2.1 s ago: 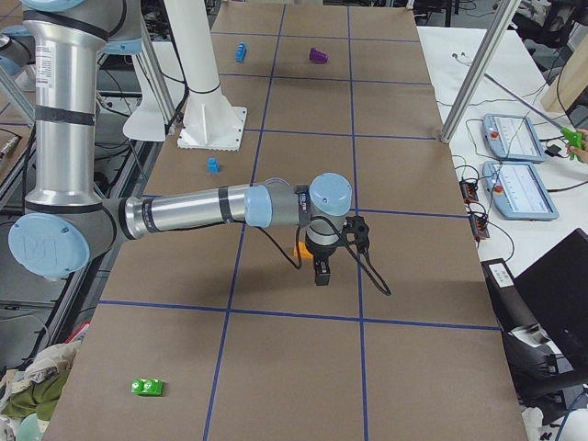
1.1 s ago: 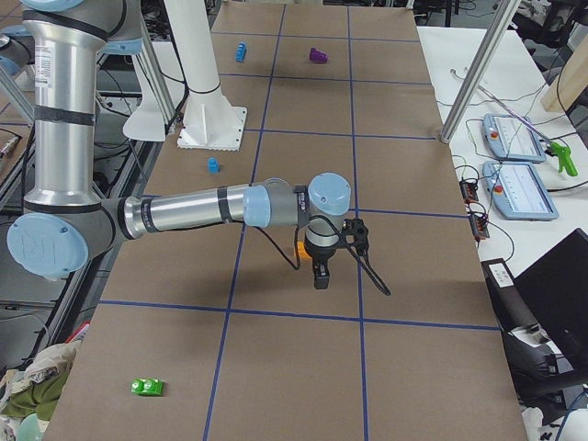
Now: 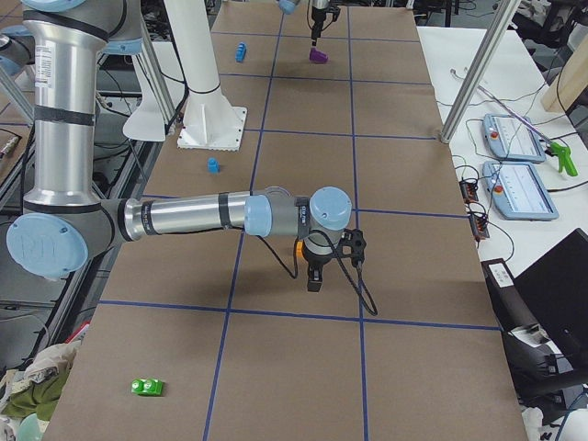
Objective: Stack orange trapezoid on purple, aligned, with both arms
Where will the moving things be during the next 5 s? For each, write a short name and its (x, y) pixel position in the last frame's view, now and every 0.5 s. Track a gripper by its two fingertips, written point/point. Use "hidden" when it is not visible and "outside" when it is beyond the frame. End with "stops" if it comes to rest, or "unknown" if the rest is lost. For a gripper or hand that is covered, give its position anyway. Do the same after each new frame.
purple trapezoid block: (318, 56) (318, 56) (318, 56) (318, 61) (320, 74) (320, 88) (320, 109) (321, 124) (320, 127) stops
robot's left gripper: (317, 38)/(313, 46) (318, 48)/(313, 57) (316, 52)/(312, 60) (314, 56)/(312, 59) (323, 62)/(322, 65) (314, 89)/(313, 93) (315, 111)/(314, 116) (315, 124)/(314, 129) (313, 127)/(312, 132) stops

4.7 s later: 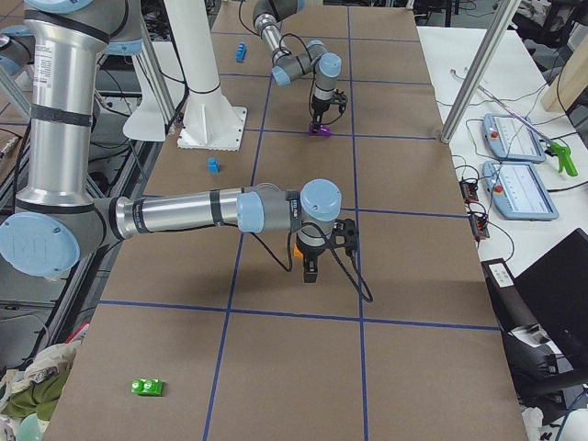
orange trapezoid block: (303, 250) (303, 250) (303, 250) (303, 250) (303, 250) (303, 250) (304, 250) (315, 216) (318, 172) (313, 127) (313, 113)
robot's left gripper: (313, 129)/(312, 134) (314, 126)/(313, 136) (319, 115)/(318, 127) (318, 109)/(318, 122) (318, 110)/(318, 122) (317, 110)/(318, 123) (317, 109)/(318, 122) (321, 99)/(321, 111) (312, 75)/(309, 85) (309, 69)/(305, 80) (308, 69)/(305, 81)
robot's right gripper: (307, 247)/(308, 277) (307, 247)/(308, 276) (303, 241)/(305, 269) (304, 238)/(303, 263) (302, 237)/(302, 261) (300, 239)/(300, 261) (300, 246)/(300, 260) (309, 219)/(309, 227) (317, 170)/(317, 178) (310, 120)/(309, 126) (308, 111)/(307, 116)

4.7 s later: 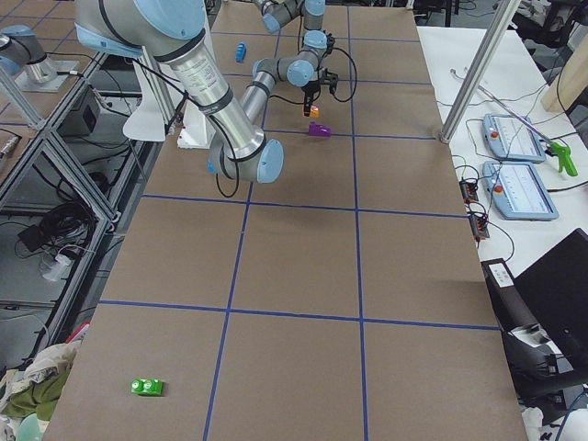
orange trapezoid block: (311, 111) (314, 114) (316, 118) (316, 120) stops
robot's left gripper: (309, 69)/(305, 80) (308, 70)/(305, 81) (308, 70)/(305, 81) (308, 70)/(305, 81) (308, 70)/(305, 81) (308, 70)/(305, 81) (308, 70)/(305, 81) (308, 70)/(305, 81) (310, 68)/(306, 79) (315, 47)/(311, 57) (324, 19)/(321, 28)
robot's right gripper: (308, 112)/(307, 118) (311, 113)/(311, 118) (314, 118)/(314, 123) (313, 121)/(313, 125) (311, 122)/(312, 127) (310, 125)/(311, 129) (310, 125)/(310, 130) (311, 121)/(311, 129) (318, 113)/(317, 127) (326, 145)/(325, 163) (335, 204)/(337, 227)

